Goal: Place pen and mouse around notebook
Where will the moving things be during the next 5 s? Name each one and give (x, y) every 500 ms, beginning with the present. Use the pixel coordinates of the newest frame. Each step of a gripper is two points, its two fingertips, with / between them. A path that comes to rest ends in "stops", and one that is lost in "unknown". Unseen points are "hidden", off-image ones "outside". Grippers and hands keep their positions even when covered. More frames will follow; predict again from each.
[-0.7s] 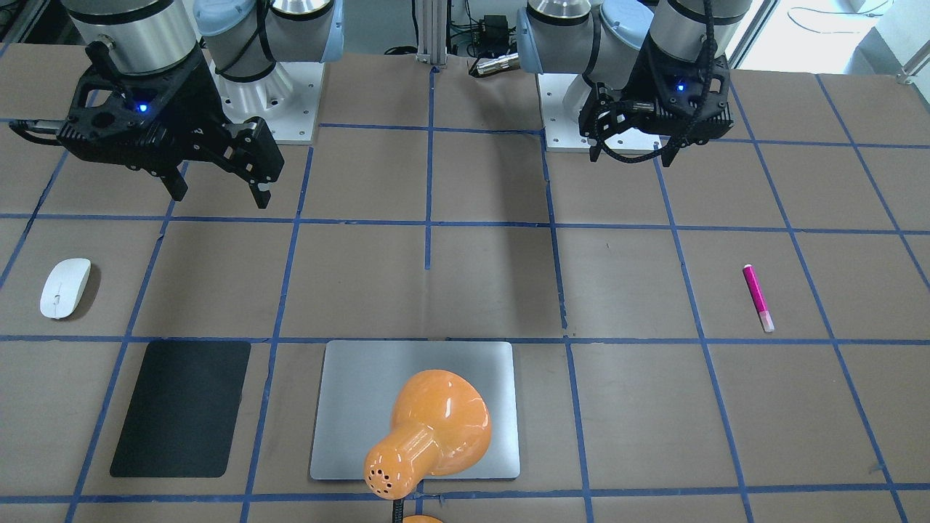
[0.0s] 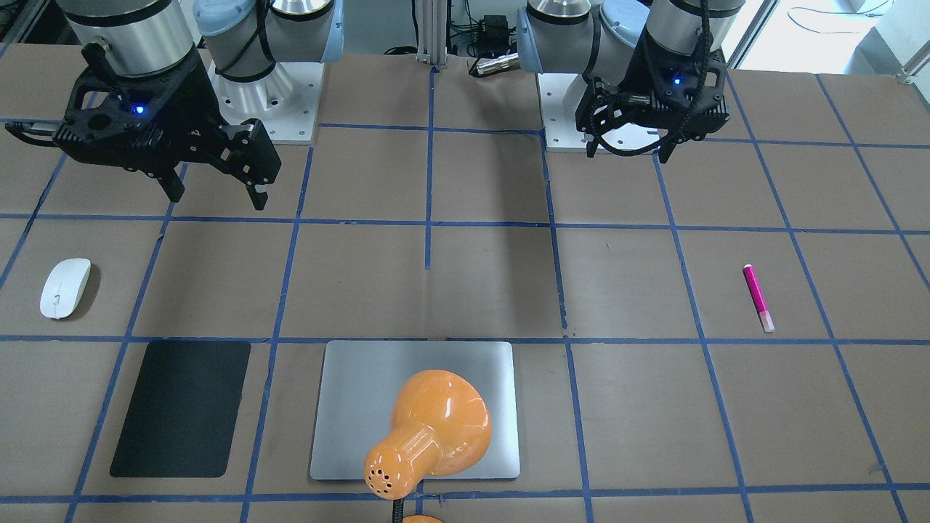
white computer mouse: (65, 288) (65, 288) (65, 288) (65, 288) (65, 288) (65, 288) (63, 291) (60, 297) (57, 302) (102, 345) (151, 390)
robot's left gripper: (657, 159)/(592, 154) (653, 148)/(587, 143) (654, 153)/(590, 147) (708, 174)/(649, 176) (782, 203)/(729, 207) (794, 238)/(744, 240) (793, 263)/(745, 263) (783, 275)/(740, 275) (768, 281)/(740, 281) (758, 284)/(743, 284) (760, 286)/(751, 286)
robot's right gripper: (257, 203)/(181, 196) (156, 214)/(73, 210) (47, 226)/outside (51, 247)/outside (87, 269)/(33, 268) (92, 278)/(41, 278) (91, 286)/(47, 286) (86, 287)/(52, 287) (84, 295)/(48, 293) (141, 345)/(103, 343) (198, 396)/(160, 393)

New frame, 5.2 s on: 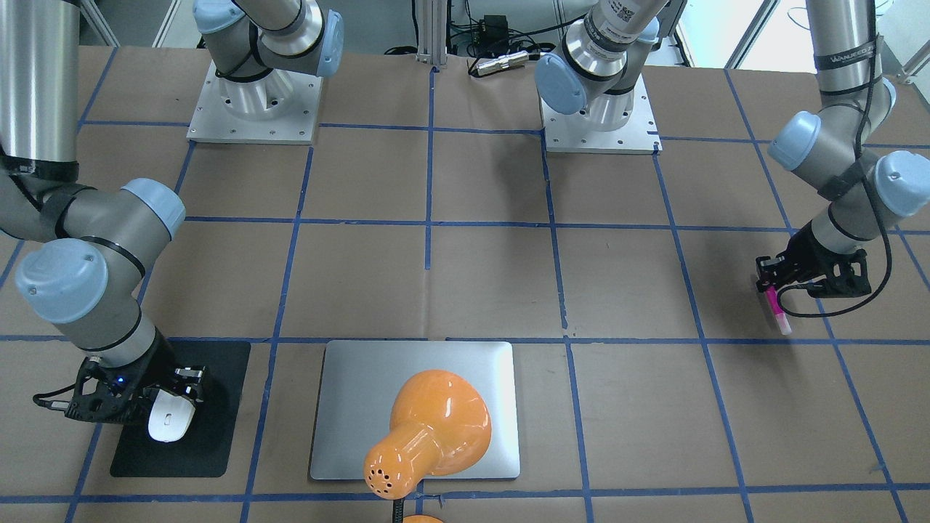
pink pen: (775, 304) (761, 321) (737, 335) (631, 317) (525, 299) (476, 294) (451, 295) (426, 297) (423, 310) stops
robot's left gripper: (768, 288)/(759, 288) (773, 297)/(765, 299) (704, 320)/(696, 325) (588, 319)/(582, 326) (504, 296)/(501, 304) (453, 289)/(450, 297) (425, 293)/(423, 301) (412, 294)/(410, 303) (418, 281)/(404, 316) (465, 296)/(435, 332) (557, 295)/(511, 323)
robot's right gripper: (200, 402)/(163, 400) (209, 403)/(155, 399) (219, 358)/(157, 356) (246, 252)/(176, 246) (250, 189)/(173, 182) stops

